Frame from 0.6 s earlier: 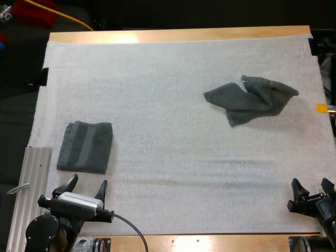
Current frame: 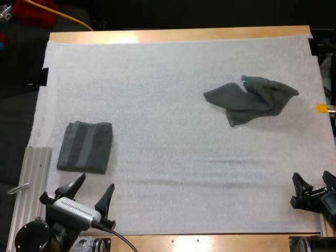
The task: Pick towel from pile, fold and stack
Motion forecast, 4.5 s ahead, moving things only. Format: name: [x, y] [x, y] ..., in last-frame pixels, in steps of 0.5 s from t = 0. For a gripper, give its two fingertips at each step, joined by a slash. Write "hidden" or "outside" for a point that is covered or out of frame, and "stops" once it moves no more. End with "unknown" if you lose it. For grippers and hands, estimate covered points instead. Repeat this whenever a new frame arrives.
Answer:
loose dark gray towel: [252, 100] [252, 100] [252, 100] [252, 100] [252, 100] [251, 101] [243, 94] [199, 134] [192, 135] [188, 136]
robot's left gripper: [87, 179]/[112, 188] [96, 172]/[119, 186] [112, 164]/[133, 181] stops
robot's right gripper: [296, 177]/[327, 170] [289, 166]/[318, 155] [281, 133]/[307, 129] [274, 106]/[297, 107] [266, 100]/[287, 102] [268, 106]/[275, 108] [249, 87]/[250, 87] [212, 105]/[213, 104] [188, 136]/[189, 135] [197, 125]/[223, 109]

